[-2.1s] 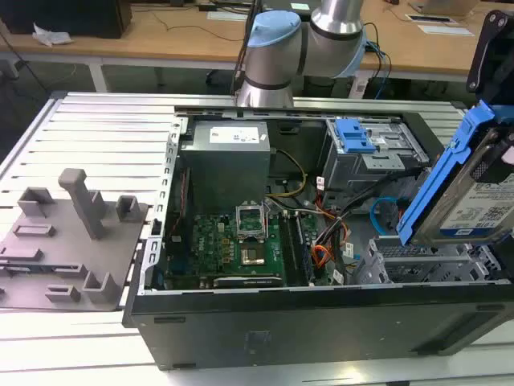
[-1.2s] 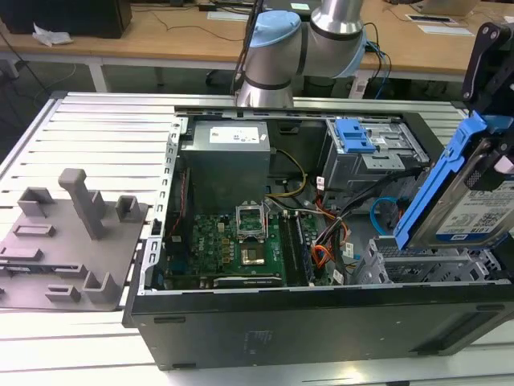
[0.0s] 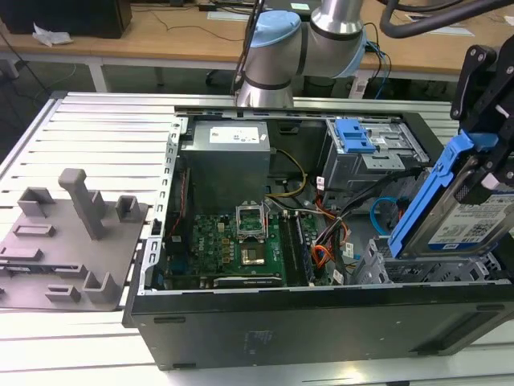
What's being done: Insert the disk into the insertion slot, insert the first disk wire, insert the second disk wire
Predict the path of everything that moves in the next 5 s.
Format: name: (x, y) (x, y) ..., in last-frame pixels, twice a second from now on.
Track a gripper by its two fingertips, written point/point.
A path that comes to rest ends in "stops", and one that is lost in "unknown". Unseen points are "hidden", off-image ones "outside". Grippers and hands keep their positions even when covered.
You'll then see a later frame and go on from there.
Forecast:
hard disk in blue caddy: (471, 201) (465, 199) (458, 199) (452, 202) (447, 208) (443, 214) (441, 218) (434, 228) (421, 248) (407, 269) (407, 269)
gripper: (455, 171)/(470, 192) (450, 171)/(464, 192) (442, 170)/(455, 189) (436, 174)/(448, 193) (432, 180)/(444, 199) (428, 186)/(440, 204) (426, 188)/(437, 207) (423, 194)/(433, 213) (423, 194)/(434, 213) (421, 191)/(435, 215) (423, 196)/(432, 211)

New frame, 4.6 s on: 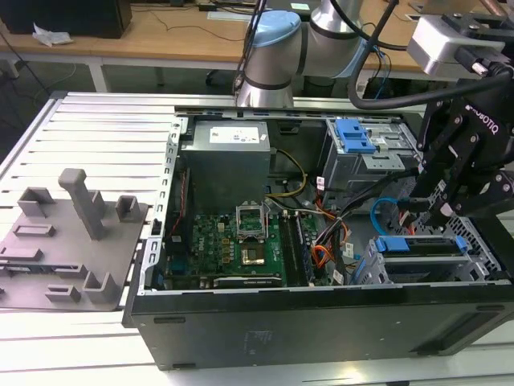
gripper: (421, 191)/(435, 215) (424, 197)/(432, 211) (428, 203)/(428, 204) (426, 205)/(426, 206) (421, 213)/(421, 214) (418, 219)/(418, 219) (419, 223)/(419, 224) (419, 228)/(419, 228) stops

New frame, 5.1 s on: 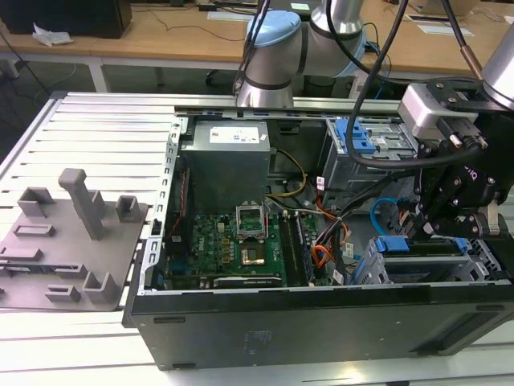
gripper: (419, 229)/(419, 230) (428, 229)/(428, 229) (430, 229)/(431, 229) (430, 229)/(431, 229) (430, 229)/(431, 229) (429, 222)/(429, 222) (429, 206)/(429, 206) (426, 195)/(426, 195) (426, 193)/(426, 193) (426, 193)/(426, 193) (423, 188)/(429, 198)

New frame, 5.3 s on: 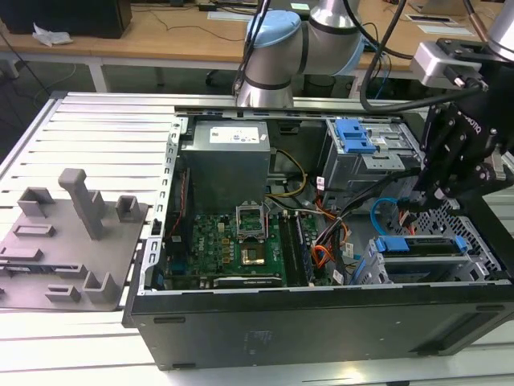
red-orange disk power wire with black connector: (412, 212) (412, 212) (412, 212) (412, 212) (413, 212) (415, 212) (416, 212) (418, 214) (422, 219) (426, 226) (427, 229)
gripper: (422, 185)/(430, 200) (420, 190)/(426, 205) (415, 192)/(421, 207) (415, 195)/(420, 205) (417, 198)/(418, 202) (422, 198)/(424, 202) (424, 200)/(426, 203) (427, 205)/(429, 208) (430, 209)/(432, 213) (435, 218)/(437, 222) (438, 223)/(440, 228)

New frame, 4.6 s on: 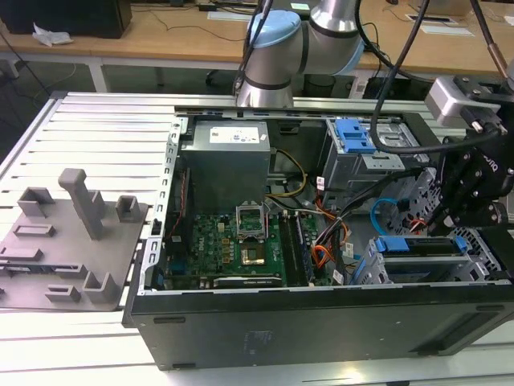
red-orange disk power wire with black connector: (426, 227) (428, 229) (428, 230) (428, 230) (430, 233) (432, 235) (432, 236) (430, 235) (428, 232) stops
gripper: (436, 220)/(438, 224) (439, 224)/(441, 228) (439, 224)/(441, 229) (439, 225)/(441, 229) (441, 228)/(443, 233) (443, 231)/(445, 235) (442, 232)/(444, 237) (441, 234)/(443, 238) (438, 229)/(440, 234) stops

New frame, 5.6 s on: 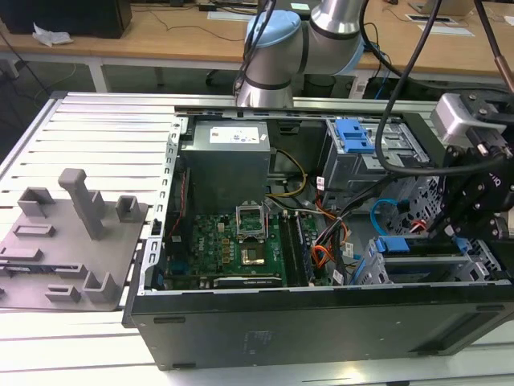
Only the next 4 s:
gripper: (437, 226)/(439, 231) (437, 228)/(439, 232) (438, 229)/(439, 233) (437, 229)/(439, 233) (436, 226)/(440, 235) (444, 216)/(449, 226) (444, 216)/(449, 226) (446, 221)/(447, 221) (445, 221)/(445, 221)

